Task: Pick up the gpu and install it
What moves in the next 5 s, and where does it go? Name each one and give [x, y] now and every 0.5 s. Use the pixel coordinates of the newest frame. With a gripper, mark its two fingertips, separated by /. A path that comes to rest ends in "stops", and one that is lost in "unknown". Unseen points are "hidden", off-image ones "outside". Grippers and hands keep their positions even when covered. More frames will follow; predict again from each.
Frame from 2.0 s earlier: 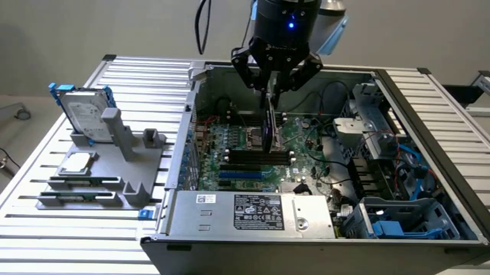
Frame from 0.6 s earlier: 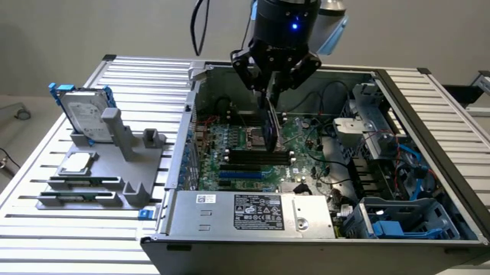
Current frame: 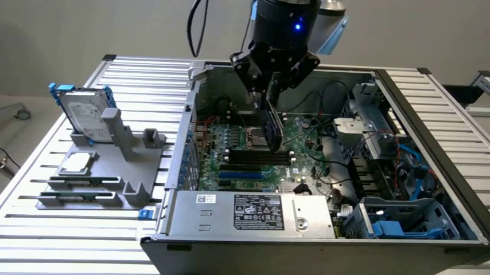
gripper: [269, 104]/[261, 105] [269, 104]/[260, 106] [268, 105]/[260, 107] [268, 105]/[260, 107] [267, 105]/[260, 108] [267, 105]/[260, 109] [266, 106]/[260, 110] [266, 106]/[260, 111] [265, 107]/[261, 112] stops

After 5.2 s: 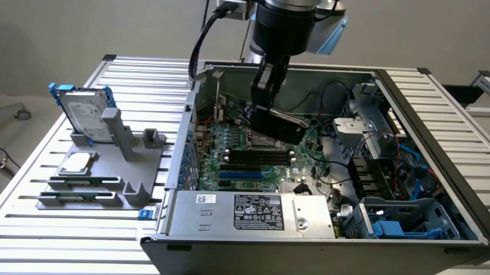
graphics card: [260, 120] [259, 121] [259, 123] [259, 125] [259, 127] [255, 131] [249, 134] [248, 137] [248, 141] [248, 143] [247, 146]
gripper: [264, 110]/[262, 115] [264, 112]/[262, 117] [263, 113]/[262, 119] [263, 115]/[263, 121] [263, 119]/[263, 125] [259, 123]/[260, 129] [251, 126]/[251, 132] [250, 128]/[251, 134] [250, 132]/[251, 138] [250, 135]/[251, 141] [249, 136]/[250, 143]

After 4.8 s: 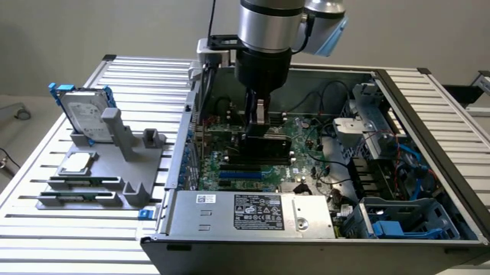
graphics card: [247, 144] [247, 147] [246, 150] [245, 152] [245, 154] [243, 155] [243, 156] stops
gripper: [250, 135]/[251, 142] [249, 138]/[250, 145] [248, 141]/[249, 148] [248, 144]/[248, 150] [247, 146]/[247, 152] [245, 147]/[246, 153] [245, 148]/[245, 154] stops

